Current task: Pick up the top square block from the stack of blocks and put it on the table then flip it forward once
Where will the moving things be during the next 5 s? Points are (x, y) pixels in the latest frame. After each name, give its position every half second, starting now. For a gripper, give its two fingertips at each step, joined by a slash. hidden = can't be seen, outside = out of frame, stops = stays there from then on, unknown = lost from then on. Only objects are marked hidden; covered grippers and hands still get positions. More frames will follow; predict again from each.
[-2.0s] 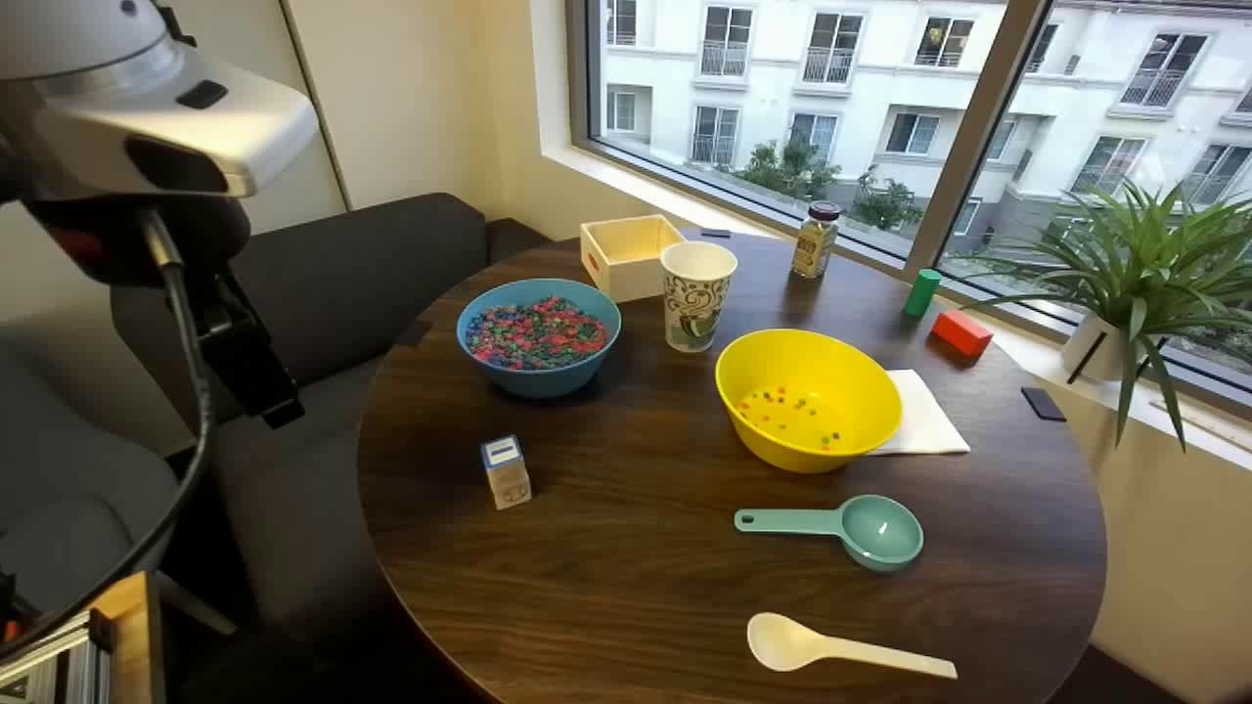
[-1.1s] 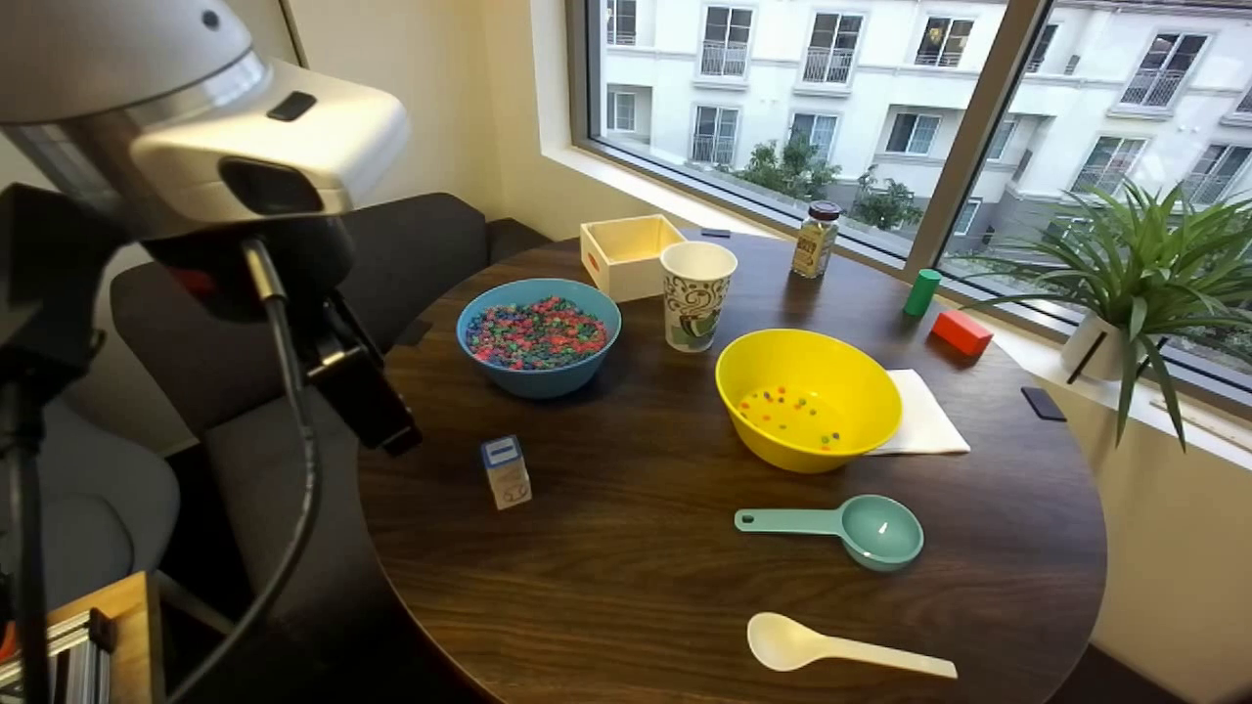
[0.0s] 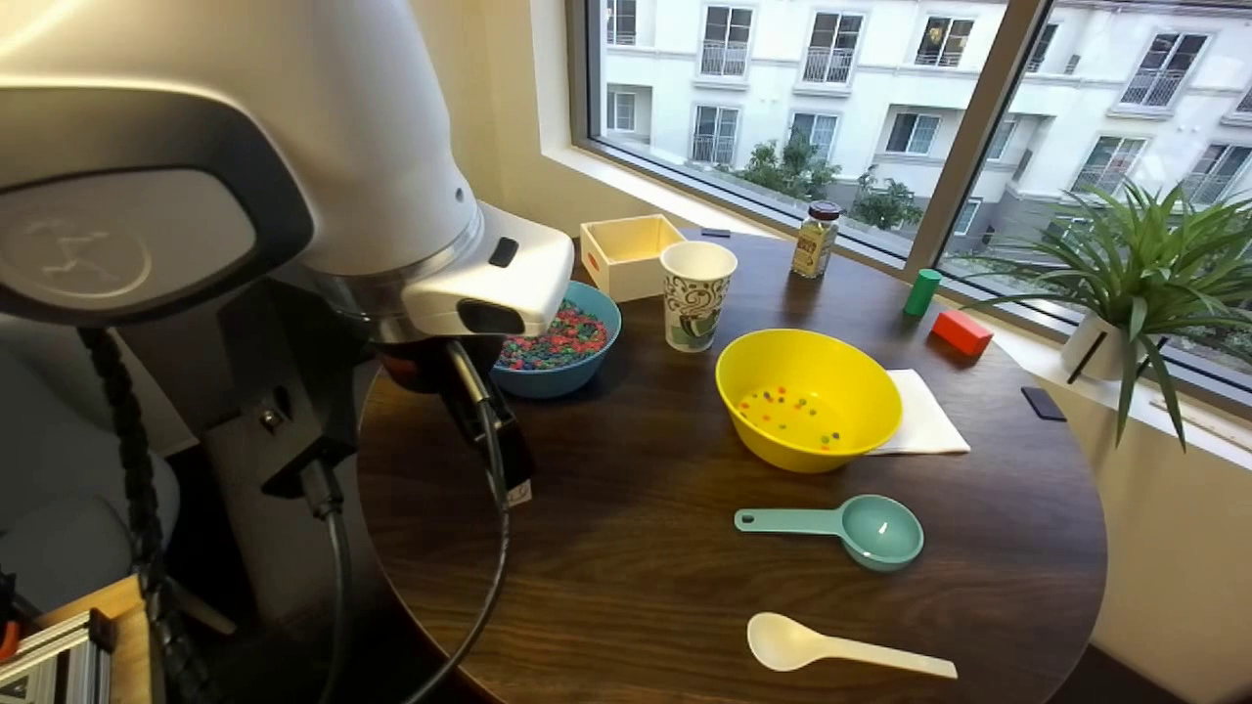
wooden block with blue face: (503, 462) (503, 462) (507, 452) (549, 457) (572, 528) (583, 562) (588, 567) (583, 555) hidden hidden hidden
gripper: (514, 482)/(468, 410) (511, 481)/(482, 432) (512, 466)/(497, 440) (557, 475)/(540, 445) (576, 539)/(561, 504) (582, 562)/(568, 527) (591, 574)/(575, 534) (600, 588)/(562, 494) (574, 577)/(529, 469) (571, 612)/(525, 495) (577, 604)/(530, 499)

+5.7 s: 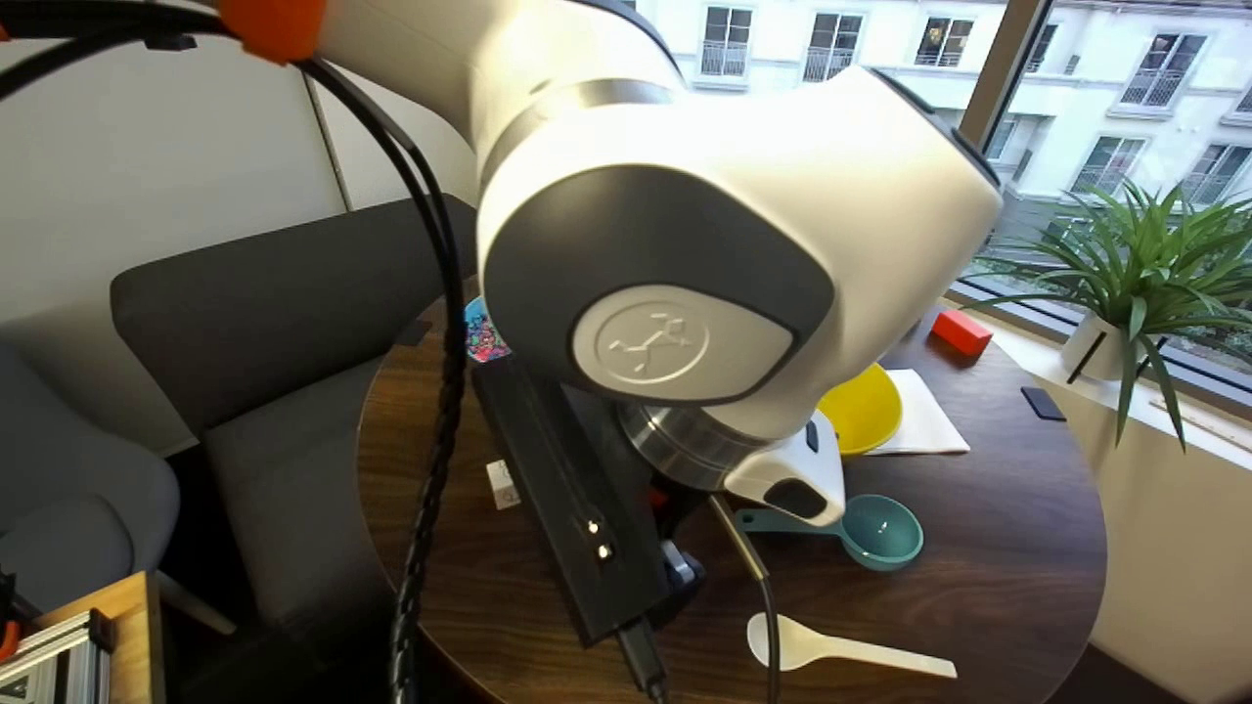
wooden block with blue face: hidden (583, 555) (583, 555) (583, 555) (583, 555) (583, 551) (587, 533) (593, 514) (602, 505) (611, 496) (616, 501)
gripper: (600, 613)/(551, 507) (604, 612)/(558, 507) (597, 603)/(554, 502) (592, 605)/(556, 516) (598, 588)/(569, 520) (594, 573)/(576, 532) (595, 558)/(575, 519) (607, 529)/(582, 496) (609, 492)/(585, 465) (619, 495)/(596, 469) (629, 508)/(608, 481)

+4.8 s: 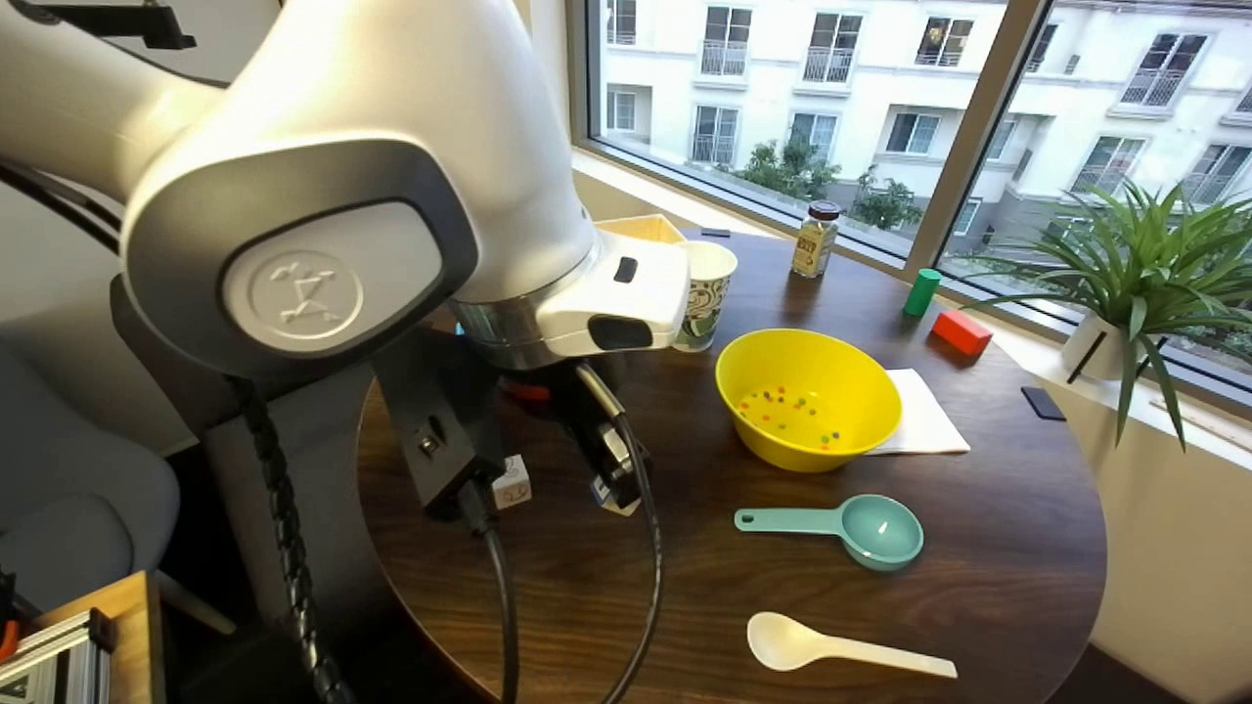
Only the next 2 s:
wooden block with blue face: (616, 491) (615, 511) (610, 514) stops
gripper: (628, 499)/(607, 472) (621, 521)/(602, 494) (615, 522)/(598, 496) (612, 537)/(581, 485) (618, 523)/(581, 452)

